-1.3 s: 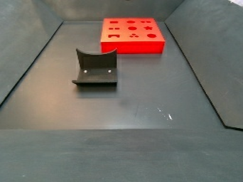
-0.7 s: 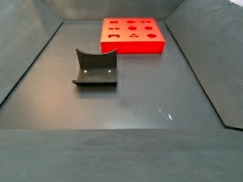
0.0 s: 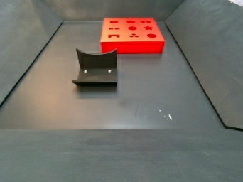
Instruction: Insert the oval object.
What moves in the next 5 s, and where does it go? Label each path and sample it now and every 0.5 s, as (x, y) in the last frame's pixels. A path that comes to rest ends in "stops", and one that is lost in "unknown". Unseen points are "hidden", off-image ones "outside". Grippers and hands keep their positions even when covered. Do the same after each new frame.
brown oval peg: hidden (132, 1) (133, 4) (133, 6) (131, 5) (131, 6) (131, 7) (131, 8) (131, 9) stops

